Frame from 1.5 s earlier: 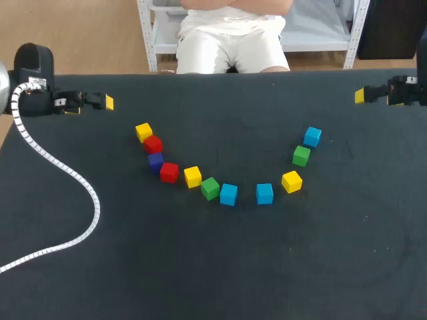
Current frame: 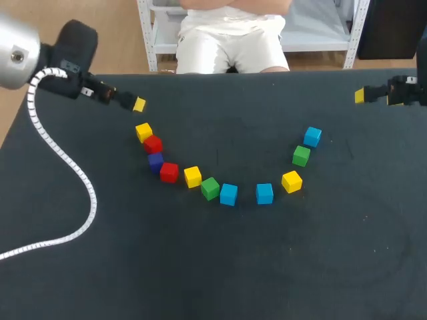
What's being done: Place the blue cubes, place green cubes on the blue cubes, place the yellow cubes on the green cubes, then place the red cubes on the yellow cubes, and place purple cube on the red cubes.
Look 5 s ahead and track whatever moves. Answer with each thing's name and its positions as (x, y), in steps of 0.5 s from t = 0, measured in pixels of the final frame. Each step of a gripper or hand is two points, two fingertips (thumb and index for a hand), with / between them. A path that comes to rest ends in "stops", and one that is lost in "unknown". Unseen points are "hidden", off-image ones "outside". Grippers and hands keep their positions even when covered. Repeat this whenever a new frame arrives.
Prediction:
robot's left gripper: (113, 94)/(140, 106) (131, 96)/(154, 114) (136, 98)/(156, 115) (140, 97)/(159, 116) (191, 105)/(198, 135) (187, 131)/(194, 164) (180, 152)/(190, 187) (167, 156)/(179, 190) stops
robot's right gripper: (358, 100)/(388, 102) (358, 100)/(388, 102) (358, 100)/(388, 102) (358, 100)/(388, 102) (358, 100)/(388, 102) (358, 100)/(388, 102) (358, 100)/(388, 102) (358, 100)/(388, 102) (354, 94)/(383, 92) (326, 115)/(348, 94) (323, 144)/(330, 111)

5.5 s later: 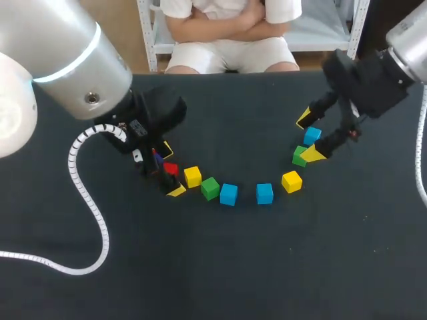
robot's right gripper: (304, 157)/(301, 127) (306, 154)/(298, 128) (306, 153)/(298, 127) (305, 167)/(294, 135) (298, 191)/(287, 157) (306, 199)/(293, 167) (300, 216)/(291, 181) (289, 218)/(279, 184) (289, 215)/(280, 182) (285, 217)/(274, 184) (283, 210)/(271, 179)

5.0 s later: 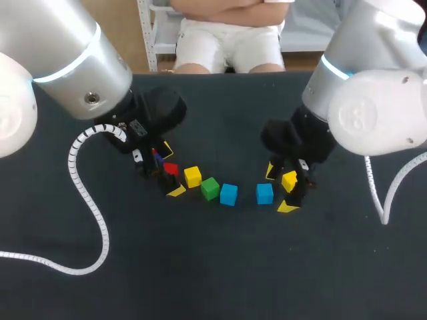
blue cube: (265, 194) (265, 194) (265, 194) (265, 194) (265, 194) (265, 194) (265, 194) (264, 193) (262, 188) (260, 181) (256, 172)
robot's right gripper: (283, 210)/(271, 179) (282, 213)/(273, 182) (276, 209)/(267, 179) (273, 205)/(263, 176) (270, 204)/(262, 176) (268, 205)/(260, 177) (269, 204)/(261, 176) (267, 200)/(261, 181) (266, 196)/(263, 187) (261, 189)/(260, 179) (259, 180)/(259, 169)

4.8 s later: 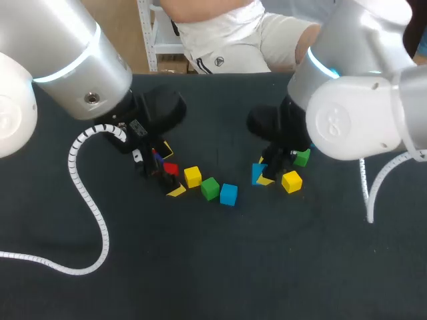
blue cube: (260, 174) (251, 168) (247, 161) (249, 156) (249, 156) (248, 158) (247, 159) (244, 159) stops
hand on the left: outside (256, 1)/(261, 4) (254, 4)/(262, 13) (247, 5)/(258, 19) (228, 24)/(236, 37) (208, 47)/(209, 59) (187, 71)/(183, 80) (191, 70)/(186, 80) (191, 69)/(187, 79) stops
robot's right gripper: (262, 182)/(262, 172) (253, 175)/(253, 164) (248, 169)/(249, 158) (253, 163)/(253, 152) (251, 160)/(251, 150) (251, 160)/(251, 150) (249, 167)/(248, 156) (243, 165)/(243, 155) stops

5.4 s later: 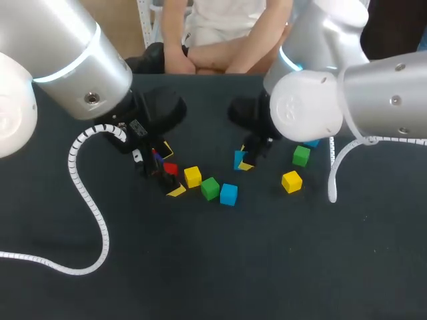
robot's right gripper: (243, 167)/(243, 158) (242, 167)/(243, 158) (243, 166)/(243, 157) (242, 165)/(242, 156) (241, 163)/(242, 155) (242, 164)/(243, 156) (241, 166)/(241, 157) (240, 164)/(240, 155) (240, 166)/(241, 154) (245, 168)/(246, 142) (270, 161)/(270, 134)

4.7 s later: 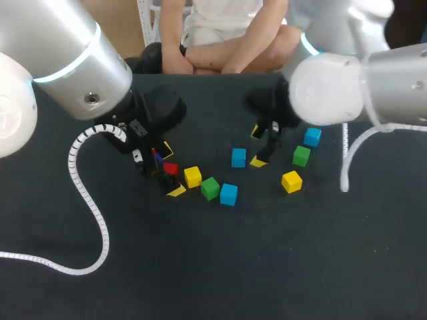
robot's right gripper: (255, 164)/(255, 138) (275, 163)/(273, 135) (293, 159)/(290, 132) (306, 161)/(305, 133) (315, 165)/(315, 136) (315, 166)/(316, 136) (315, 166)/(316, 136) (332, 153)/(335, 124) (344, 145)/(350, 116) (348, 144)/(354, 115) (341, 140)/(347, 112)

